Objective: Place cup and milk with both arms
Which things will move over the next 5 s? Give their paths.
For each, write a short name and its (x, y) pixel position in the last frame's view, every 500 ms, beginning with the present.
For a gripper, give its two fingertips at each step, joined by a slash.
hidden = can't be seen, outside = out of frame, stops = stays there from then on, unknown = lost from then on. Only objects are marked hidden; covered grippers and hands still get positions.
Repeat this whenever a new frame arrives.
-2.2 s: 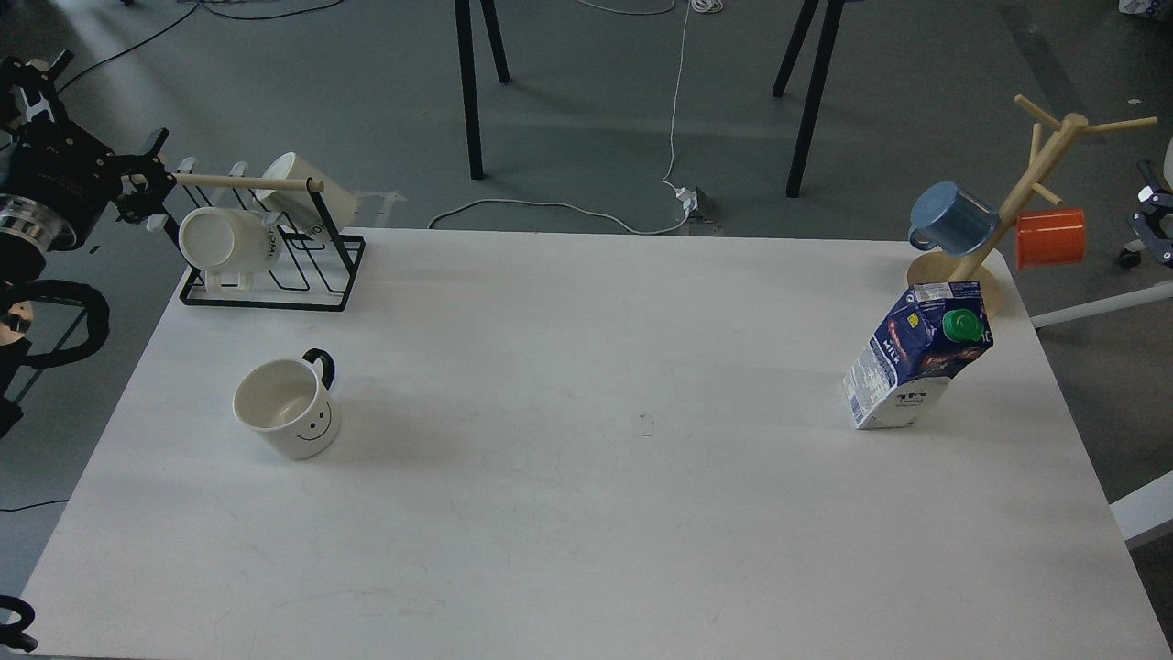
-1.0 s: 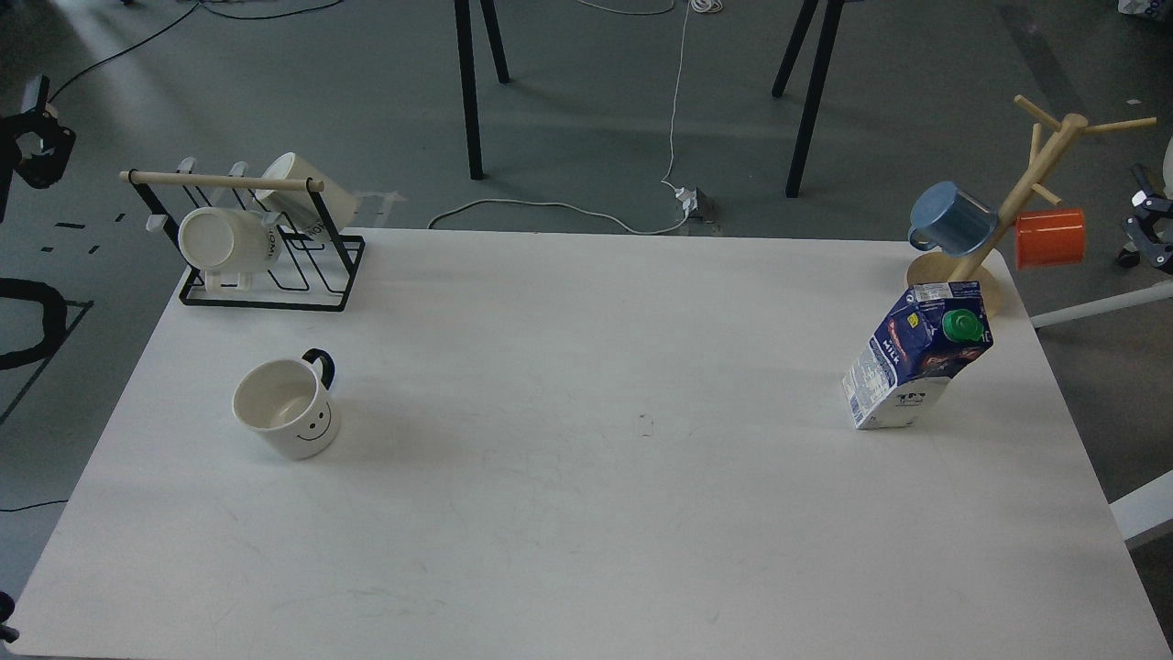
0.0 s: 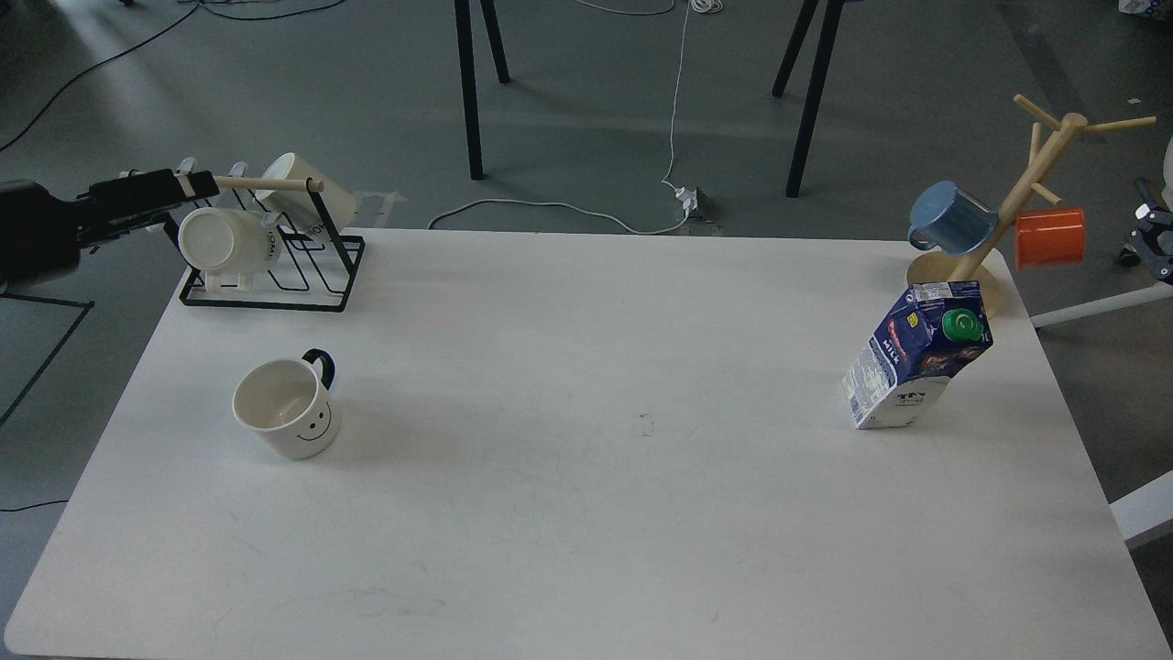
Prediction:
white smiley mug with black handle: (288, 405) (288, 405) (288, 405) (288, 405) (288, 405) (290, 407) (300, 414) (346, 349) (511, 355) (635, 432) (643, 466)
robot's left gripper: (195, 182)/(148, 208) (236, 325)/(172, 310) (254, 347)/(191, 336) (284, 375)/(226, 366) (271, 385)/(221, 380) (283, 392)/(249, 388) (267, 404)/(266, 404) (308, 339)/(308, 339) (503, 320)/(502, 319) (623, 418)/(622, 417) (630, 437)/(623, 426)
robot's right gripper: outside/(1142, 179) outside/(1142, 189) outside/(1142, 190) outside/(1142, 190) outside/(1142, 195) outside/(1143, 198) outside/(1142, 198) outside/(1141, 197) outside/(1170, 197) stops

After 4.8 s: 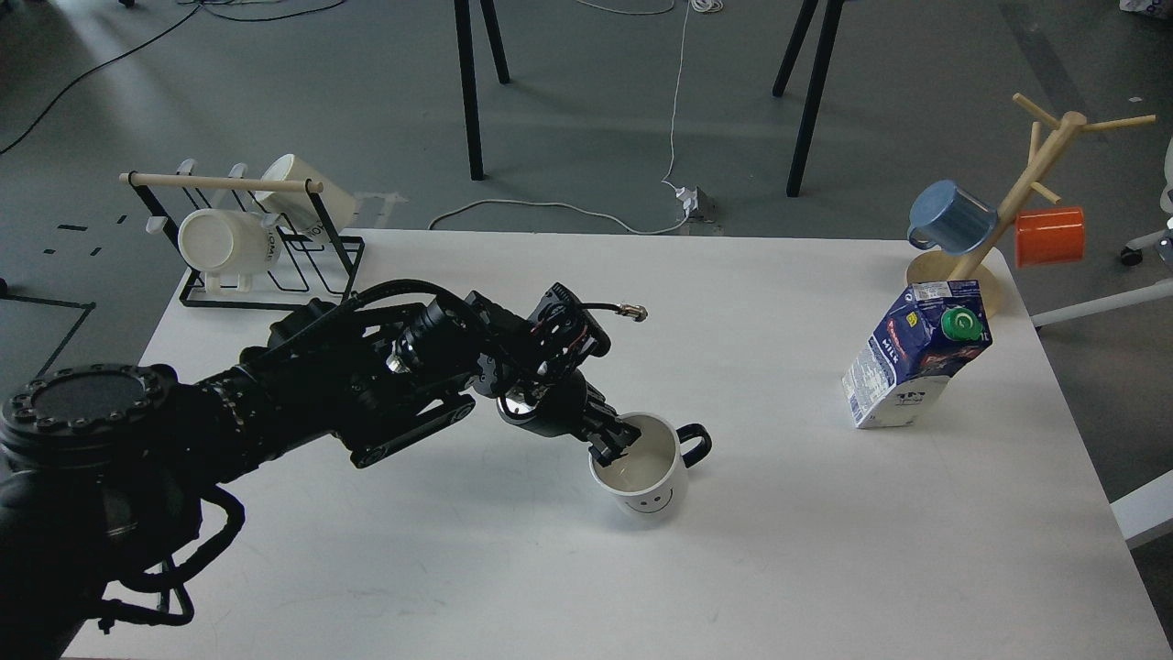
robot's left gripper: (629, 433)/(625, 427) (632, 441)/(615, 418) (622, 305)/(576, 294) outside/(281, 51) (113, 81)/(145, 154) (117, 85)/(150, 158) (128, 94)/(159, 166) (140, 110)/(168, 180) (141, 126)/(168, 196) (144, 133)/(171, 202) (154, 144)/(180, 212)
robot's right gripper: outside outside/(1168, 195) outside/(1164, 193) outside/(1168, 183) outside/(1167, 171) outside outside (1096, 447)/(1011, 459) (994, 425)/(918, 442) (974, 406)/(899, 421) (971, 390)/(896, 404)

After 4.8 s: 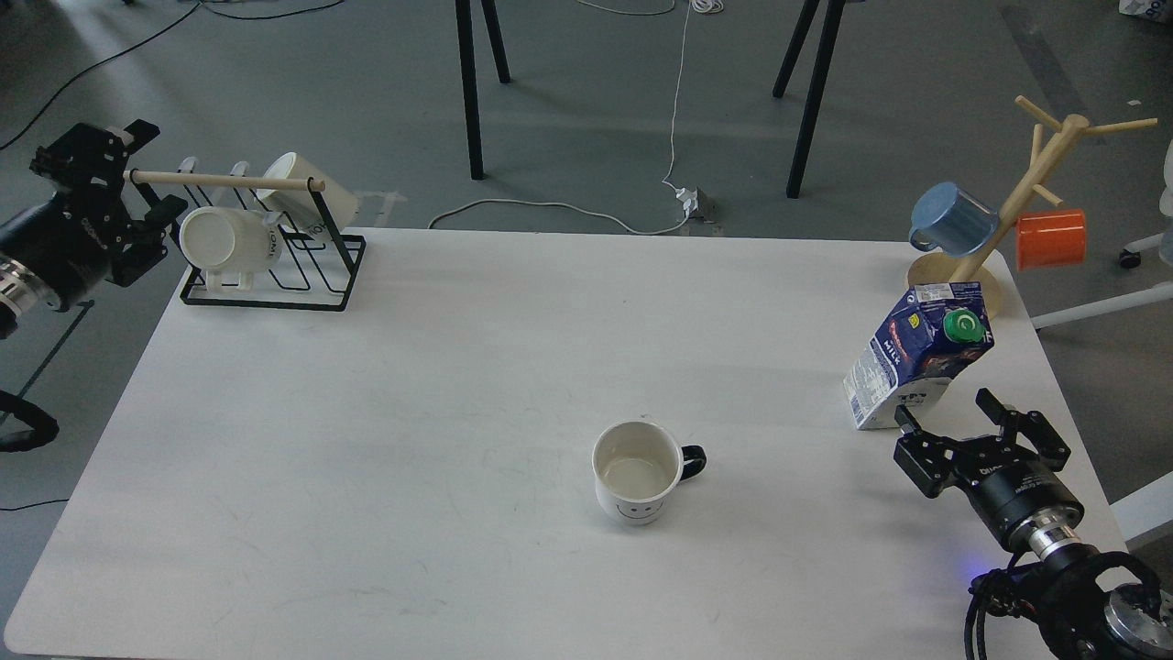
blue and white milk carton: (915, 358) (915, 358) (915, 357) (915, 356) (911, 356) (874, 368) (809, 395) (769, 416) (763, 427) stops
robot's left gripper: (150, 143)/(177, 211) (155, 145)/(181, 213) (156, 156)/(181, 224) (157, 162)/(182, 230) (155, 175)/(178, 242) (152, 179)/(175, 246) (152, 181)/(175, 247) (151, 181)/(174, 248) (151, 181)/(174, 248) (149, 184)/(172, 250) (140, 189)/(163, 255)
robot's right gripper: (971, 392)/(896, 406) (960, 393)/(886, 406) (954, 375)/(880, 388) (942, 358)/(871, 369) (928, 353)/(889, 358) (897, 356)/(860, 362) (826, 395)/(790, 407) (782, 411)/(747, 426) (779, 421)/(734, 443) (804, 433)/(736, 466) (866, 469)/(799, 510)

